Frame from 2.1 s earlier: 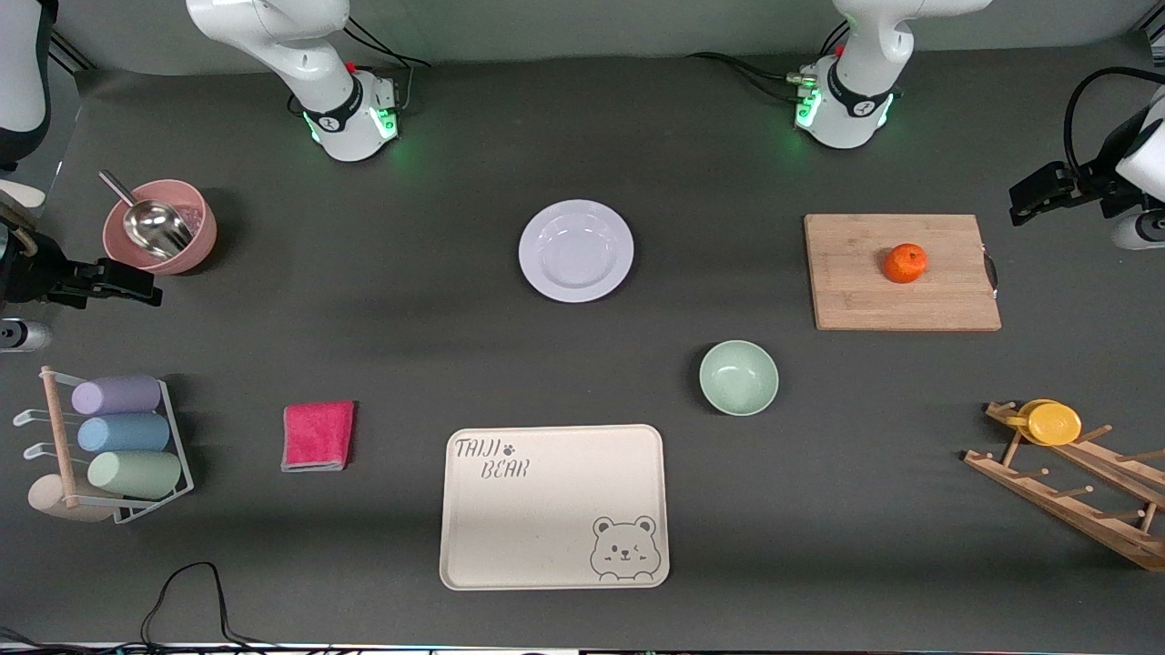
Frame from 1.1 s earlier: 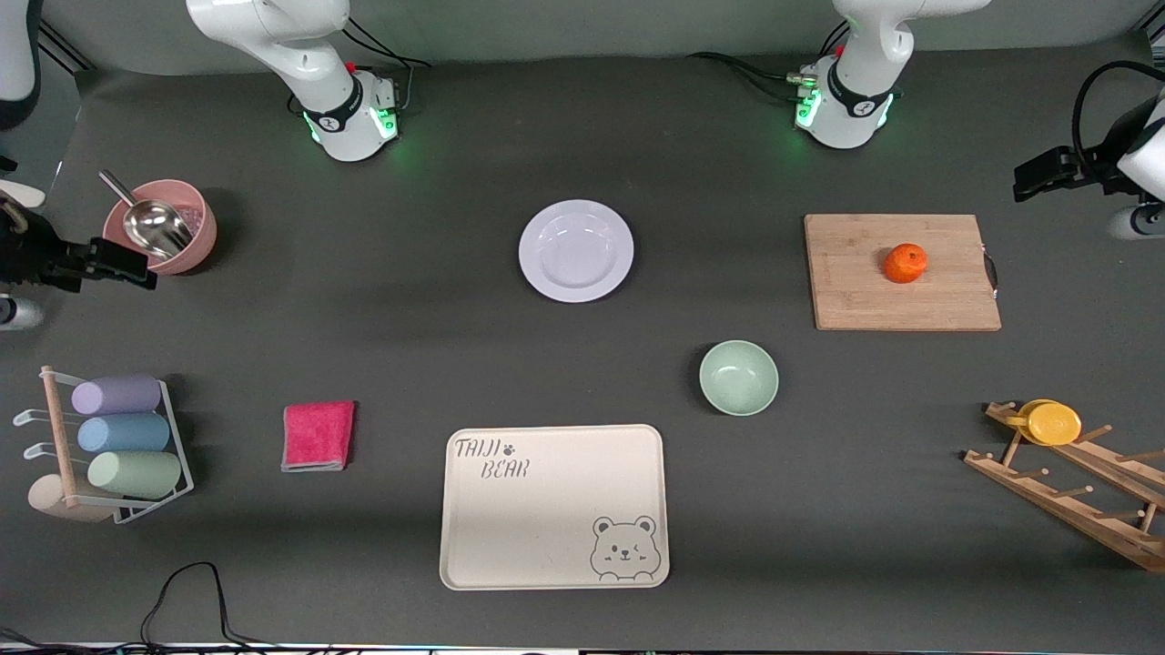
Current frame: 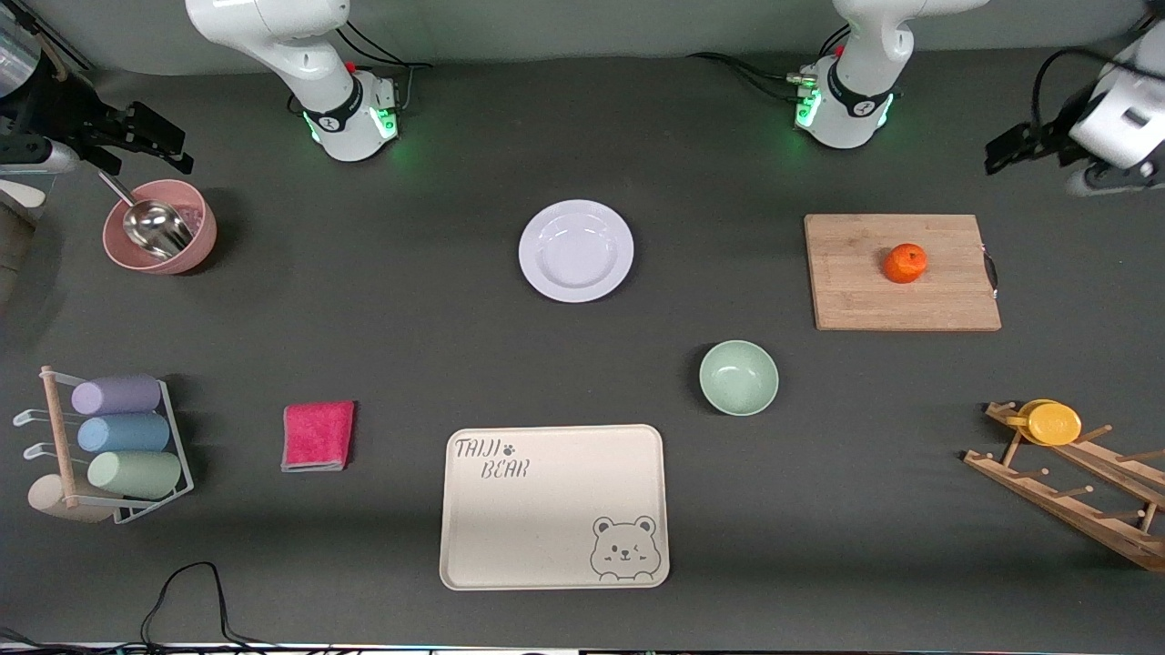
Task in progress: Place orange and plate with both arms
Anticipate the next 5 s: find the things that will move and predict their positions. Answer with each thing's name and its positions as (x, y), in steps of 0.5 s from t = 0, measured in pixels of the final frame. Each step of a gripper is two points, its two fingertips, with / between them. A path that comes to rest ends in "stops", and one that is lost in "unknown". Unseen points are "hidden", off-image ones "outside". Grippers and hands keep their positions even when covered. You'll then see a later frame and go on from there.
orange: (905, 262) (905, 262) (905, 262) (905, 262) (905, 262) (950, 242) (1018, 213) (997, 187) (784, 219) (618, 225) (588, 244)
robot's left gripper: (990, 169)/(1057, 161) (927, 222)/(982, 216) (909, 256)/(958, 250) (888, 267)/(934, 262) (888, 268)/(923, 264) (902, 268)/(937, 265) (987, 220)/(1035, 215) (980, 189)/(1034, 185) (754, 229)/(801, 221) (603, 223)/(640, 214) (575, 241)/(608, 234)
robot's right gripper: (124, 170)/(190, 169) (223, 190)/(271, 179) (322, 214)/(351, 197) (385, 229)/(399, 208) (420, 247)/(425, 226) (434, 255)/(437, 238) (442, 255)/(446, 239) (449, 252)/(451, 243) stops

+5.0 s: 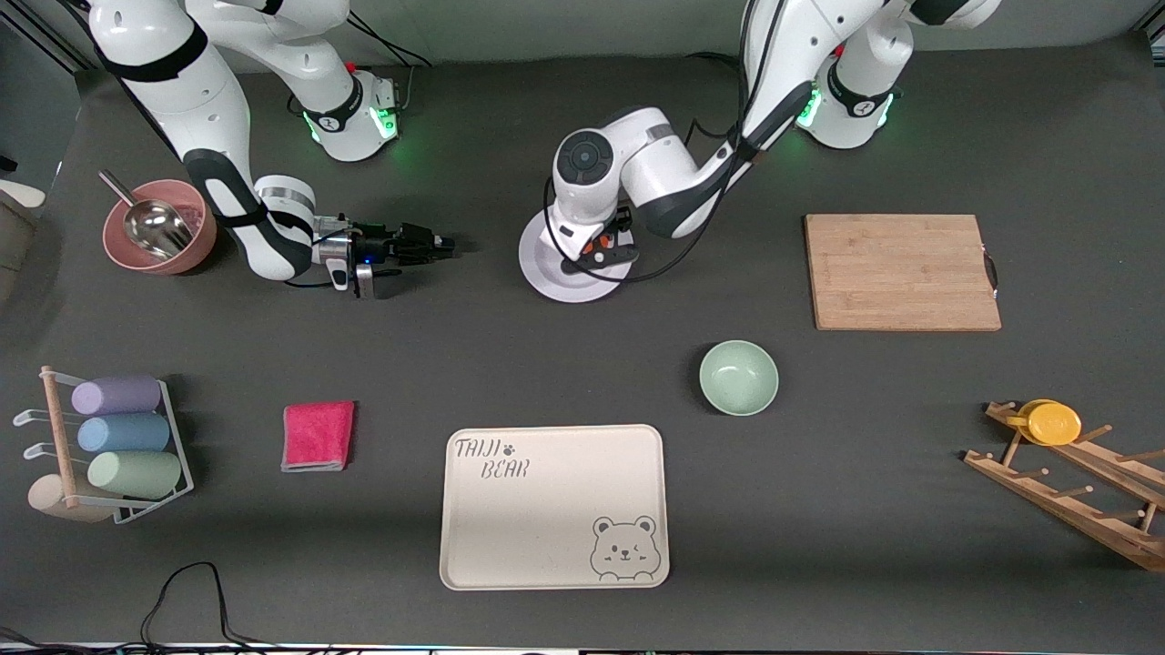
orange: (586, 246) (581, 250) (577, 253) hidden (577, 253) (578, 253) (579, 253) (580, 252) (578, 267) (561, 317) (545, 367)
pale lavender plate: (575, 249) (575, 249) (575, 249) (575, 249) (576, 249) (578, 249) (579, 249) (580, 250) (578, 264) (561, 313) (543, 362)
robot's left gripper: (575, 244)/(608, 237) (569, 254)/(601, 246) (561, 256)/(604, 245) (603, 283)/(651, 270) (752, 310)/(813, 295) (927, 309)/(998, 299) (999, 266)/(1072, 256) (1017, 254)/(1089, 241) stops
robot's right gripper: (452, 251)/(454, 244) (452, 252)/(454, 244) (452, 253)/(454, 245) (454, 255)/(456, 247) (491, 254)/(493, 246) (519, 255)/(522, 246) (525, 261)/(527, 252) (538, 256)/(539, 253) (533, 266)/(533, 265) (486, 263)/(486, 262) (488, 334)/(488, 333)

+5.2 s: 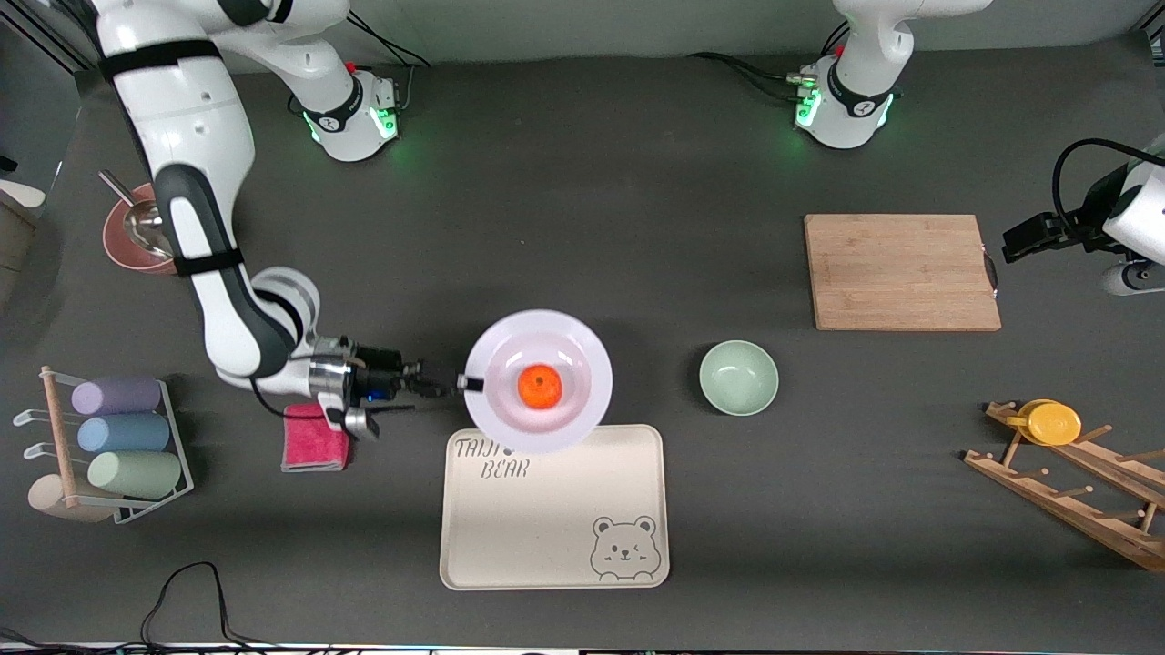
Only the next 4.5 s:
orange: (539, 386) (543, 440) (547, 493) stops
pale lavender plate: (537, 380) (542, 433) (547, 486) stops
robot's left gripper: (1011, 255)/(1084, 245) (1010, 257)/(1084, 247) (1005, 255)/(1079, 246) (1005, 254)/(1079, 244) (1010, 249)/(1085, 239) (1011, 249)/(1086, 239) (1011, 245)/(1085, 235) (1026, 218)/(1100, 207) stops
robot's right gripper: (484, 385)/(484, 384) (497, 471)/(497, 471) (497, 493)/(497, 493) (499, 492)/(499, 492) (494, 491)/(500, 490) (450, 487)/(469, 487) (317, 432)/(352, 418) (184, 343)/(241, 334) (121, 298)/(183, 297) (117, 301)/(181, 300)

